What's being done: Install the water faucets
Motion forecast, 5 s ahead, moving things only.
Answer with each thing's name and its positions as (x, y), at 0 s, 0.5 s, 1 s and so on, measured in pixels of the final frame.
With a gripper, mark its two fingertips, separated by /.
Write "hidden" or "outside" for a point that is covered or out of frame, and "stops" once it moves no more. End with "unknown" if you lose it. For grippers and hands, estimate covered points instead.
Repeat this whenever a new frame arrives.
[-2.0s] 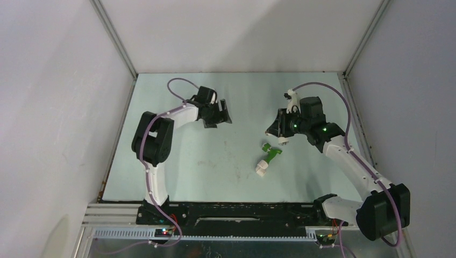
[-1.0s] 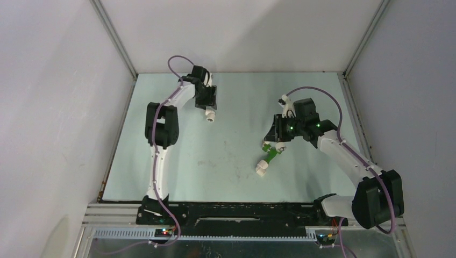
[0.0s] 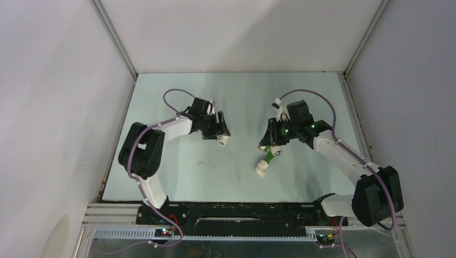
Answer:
white elbow pipe fitting: (223, 140) (234, 140) (243, 140) (240, 142) (227, 157) (221, 163) stops
white faucet with chrome knob: (274, 148) (274, 148) (275, 149) (279, 151) (269, 156) (259, 163) (252, 162) (246, 160) stops
robot's left gripper: (218, 138)/(230, 134) (239, 138)/(251, 134) (243, 122)/(255, 122) (242, 135)/(249, 137) (222, 148)/(233, 147) (215, 157)/(223, 156) (205, 162)/(220, 157) (211, 169)/(221, 163) (217, 163)/(223, 159) stops
robot's right gripper: (261, 144)/(265, 144) (261, 145)/(265, 145) (263, 145)/(266, 145) (268, 146)/(271, 147) (257, 154)/(260, 154) (248, 161)/(252, 161) (243, 163)/(246, 163) (236, 159)/(239, 160) (231, 160)/(234, 160) stops

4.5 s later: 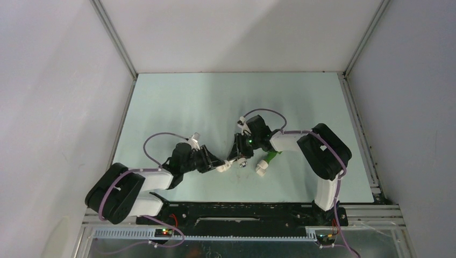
white elbow pipe fitting: (223, 166) (221, 163) (221, 157) (224, 150) (225, 152) (225, 152) (223, 151) (222, 150) (223, 149) (222, 147) (221, 144)
white faucet with chrome knob: (241, 159) (243, 160) (254, 154) (267, 150) (257, 151) (253, 148) (253, 148) (251, 148) stops
robot's left gripper: (221, 164)/(224, 162) (219, 161)/(223, 159) (218, 149)/(222, 151) (223, 145)/(224, 150) (225, 147)/(225, 153) (225, 147)/(225, 153) (224, 144)/(225, 149) (223, 141)/(224, 146) (223, 139)/(224, 144) (222, 137)/(223, 141) (221, 134)/(222, 138)
robot's right gripper: (228, 159)/(231, 160) (231, 159)/(234, 160) (246, 144)/(249, 143) (254, 150)/(254, 145) (242, 152)/(243, 146) (238, 148)/(238, 142) (238, 151)/(238, 145) (239, 150)/(240, 144) (236, 151)/(237, 145) (233, 149)/(234, 143) (234, 144)/(236, 138)

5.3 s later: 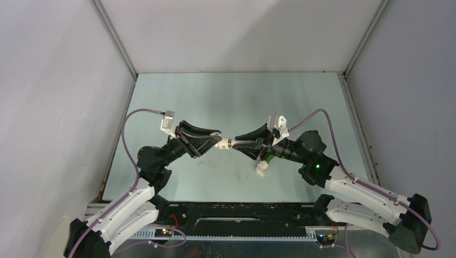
white elbow pipe fitting: (220, 143) (219, 141) (218, 140) (216, 140) (214, 141) (213, 142) (212, 145) (212, 151) (212, 157) (213, 156) (220, 147)
white faucet with chrome knob: (249, 145) (248, 145) (246, 144) (243, 143) (241, 143) (239, 143) (239, 146) (239, 150) (237, 152) (238, 150) (246, 144)
robot's left gripper: (220, 133)/(221, 137) (219, 132)/(220, 136) (217, 129)/(218, 133) (216, 131)/(217, 134) (214, 131)/(217, 134) (213, 132)/(216, 136) (215, 137)/(218, 143) (218, 148)/(220, 157) (217, 153)/(218, 161) (217, 147)/(219, 170) (205, 136)/(217, 160)
robot's right gripper: (233, 143)/(235, 137) (232, 141)/(234, 137) (229, 137)/(231, 135) (229, 136)/(230, 137) (225, 136)/(226, 139) (224, 137)/(225, 140) (225, 139)/(225, 143) (223, 145)/(224, 149) (222, 146)/(223, 150) (221, 145)/(222, 149) (231, 138)/(232, 141)

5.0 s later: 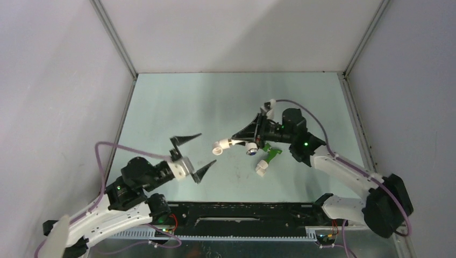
white elbow pipe fitting: (221, 146) (239, 143) (237, 136) (235, 132) (231, 136) (227, 142) (228, 141) (234, 138) (246, 133) (244, 129) (240, 129)
white faucet with chrome knob: (247, 144) (266, 143) (265, 138) (264, 135) (262, 137) (257, 142) (256, 142) (262, 140) (275, 140) (273, 135) (270, 135)
robot's left gripper: (202, 134)/(216, 158) (210, 120)/(224, 127) (232, 131)/(231, 134) (238, 137)/(238, 138) (234, 139)/(236, 145) (226, 136)/(226, 143) (224, 131)/(223, 134) (209, 125)/(215, 145) (210, 119)/(225, 132) (240, 133)/(241, 139) (242, 128)/(243, 132)
robot's right gripper: (232, 138)/(233, 140) (252, 138)/(253, 134) (250, 131)/(251, 128) (250, 127)/(251, 124) (246, 130)/(246, 129) (239, 136)/(240, 137) (238, 135)/(239, 137) (247, 132)/(248, 134) (261, 131)/(262, 129) (259, 127)/(260, 124) (255, 126)/(256, 125)

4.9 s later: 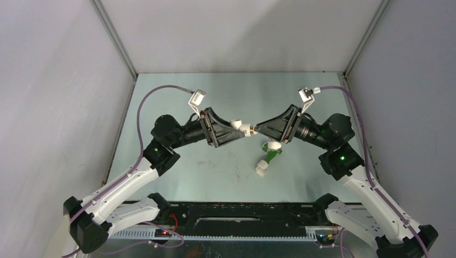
white elbow pipe fitting: (241, 128) (237, 130) (235, 141) (234, 146) (240, 144) (246, 143) (248, 139) (246, 137) (239, 141) stops
white faucet with chrome knob: (271, 135) (268, 136) (263, 140) (261, 142) (269, 140) (274, 141) (276, 140) (275, 139) (266, 143) (262, 141) (267, 142)
robot's left gripper: (242, 128)/(243, 133) (239, 130)/(240, 132) (231, 139)/(232, 145) (233, 139)/(230, 144) (209, 130)/(217, 152) (224, 122)/(236, 139) (247, 133)/(246, 144) (250, 139)/(250, 143) (237, 140)/(238, 147) (231, 126)/(230, 129) (223, 123)/(226, 141)
robot's right gripper: (255, 126)/(256, 125) (252, 127)/(252, 127) (244, 133)/(244, 135) (244, 132)/(244, 135) (252, 131)/(253, 132) (262, 132)/(263, 130) (262, 128)/(262, 126) (261, 126)/(262, 125) (249, 134)/(249, 135) (246, 128)/(246, 130) (250, 133)/(251, 135)

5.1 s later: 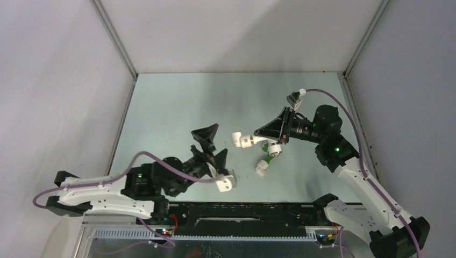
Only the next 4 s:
white elbow pipe fitting: (241, 140) (248, 140) (250, 143) (250, 143) (250, 145) (247, 148) (241, 153) (234, 154) (227, 158)
white faucet with chrome knob: (269, 143) (277, 145) (279, 143) (279, 143) (280, 143) (274, 145) (264, 148) (251, 147) (242, 147)
robot's left gripper: (218, 125)/(227, 148) (221, 123)/(234, 141) (247, 130)/(246, 138) (241, 132)/(245, 140) (251, 136)/(251, 138) (245, 142)/(247, 147) (243, 147)/(243, 150) (216, 139)/(222, 159) (206, 147)/(221, 167)
robot's right gripper: (255, 132)/(255, 133) (263, 132)/(264, 131) (264, 129)/(265, 128) (265, 129)/(265, 127) (266, 129)/(266, 127) (257, 132)/(257, 133) (252, 134)/(253, 136) (241, 134)/(243, 135) (231, 143)/(235, 145)

